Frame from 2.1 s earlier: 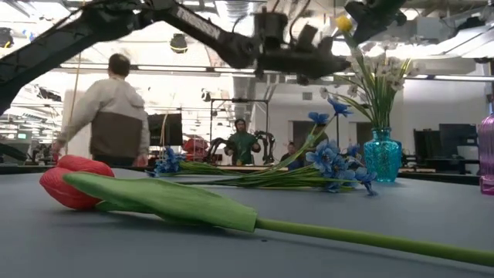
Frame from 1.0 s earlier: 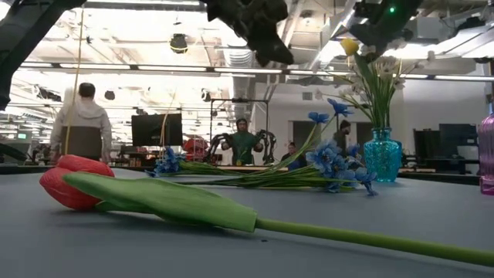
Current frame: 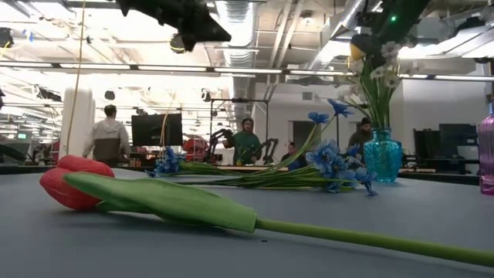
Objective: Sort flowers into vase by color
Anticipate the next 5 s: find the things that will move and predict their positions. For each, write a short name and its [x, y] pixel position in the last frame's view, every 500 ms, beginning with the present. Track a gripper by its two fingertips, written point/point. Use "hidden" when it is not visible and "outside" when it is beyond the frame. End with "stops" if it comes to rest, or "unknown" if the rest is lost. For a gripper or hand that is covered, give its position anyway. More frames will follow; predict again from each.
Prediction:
bunch of blue flowers: [303, 164] [303, 164] [303, 164] [303, 164] [303, 164] [303, 164] [303, 164] [303, 165] [286, 76] hidden hidden
robot's left gripper: [232, 41]/[232, 41] [230, 38]/[230, 38] [228, 33]/[228, 32] [215, 7]/[215, 6] [194, 19]/[194, 19] [226, 116]/[225, 111] [223, 186]/[219, 188] [215, 194]/[214, 195] [222, 119]/[222, 119] outside outside
robot's right gripper: [365, 82]/[367, 81] [370, 70]/[377, 69] [363, 33]/[371, 45] outside outside outside outside/[399, 4] outside/[392, 6] outside outside outside

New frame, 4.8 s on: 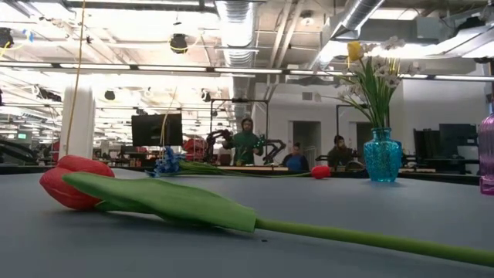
bunch of blue flowers: hidden hidden hidden hidden hidden [460, 12] [458, 19] [456, 32] [459, 35] [463, 36] [468, 37]
robot's left gripper: outside outside outside outside [237, 1]/outside [236, 10]/outside [234, 15]/outside [233, 16]/outside [232, 17]/outside [231, 20]/[238, 1] [228, 28]/[234, 12]
robot's right gripper: outside outside outside outside outside outside [453, 21]/[452, 22] [455, 40]/[454, 41] [487, 60]/[484, 62] outside outside

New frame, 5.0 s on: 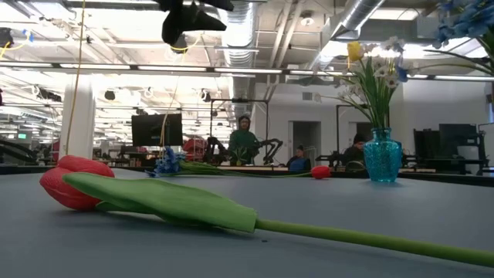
bunch of blue flowers: [187, 165] [187, 165] [187, 165] [184, 166] [178, 154] [166, 91] [167, 47] [165, 34] [165, 35] [182, 55] hidden
robot's left gripper: [228, 28]/[234, 12] [213, 63]/[218, 52] [214, 120]/[219, 117] [206, 167]/[209, 169] [188, 178]/[188, 178] [195, 106]/[195, 105] [204, 48]/[204, 47] [197, 40]/[197, 39] [196, 40]/[196, 39] [201, 36]/[197, 18] outside
robot's right gripper: outside outside outside outside outside outside outside [273, 40]/[267, 41] [261, 46]/[260, 46] [284, 52]/[284, 53] outside

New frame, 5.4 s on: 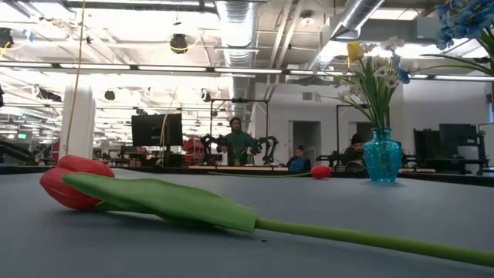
bunch of blue flowers: hidden hidden hidden hidden hidden hidden [467, 14] [465, 21] [462, 28] [461, 31] [459, 32]
robot's left gripper: outside outside outside outside [289, 3]/[289, 1] [347, 32]/[347, 31] outside outside outside [453, 2]/[454, 1] outside

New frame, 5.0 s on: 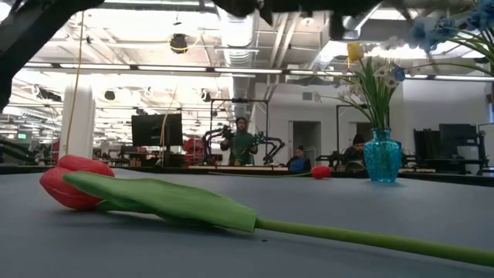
robot's left gripper: outside outside outside outside outside outside outside [344, 22]/outside [339, 35]/[345, 13] [340, 41]/[347, 20] [338, 61]/[346, 41]

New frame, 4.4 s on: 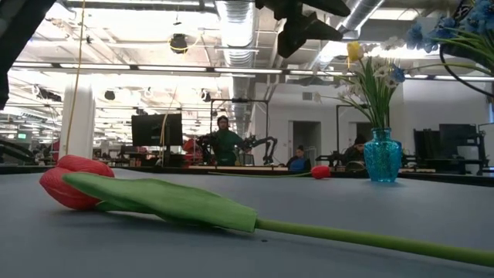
bunch of blue flowers: [458, 36] [461, 35] [465, 31] [472, 19] [479, 14] [477, 15] [474, 19] [474, 19] [472, 18] [471, 16] [470, 12]
robot's left gripper: [341, 36]/[348, 15] [337, 62]/[346, 41] [338, 61]/[346, 40] [334, 61]/[341, 40] [334, 60]/[341, 39] [333, 60]/[339, 38] [370, 63]/[377, 41] [470, 90]/[490, 76] [481, 105]/outside [486, 108]/outside outside
robot's right gripper: outside outside outside outside outside/[491, 38] [484, 36]/[482, 38] [486, 39]/[484, 40] [486, 39]/[482, 41] stops

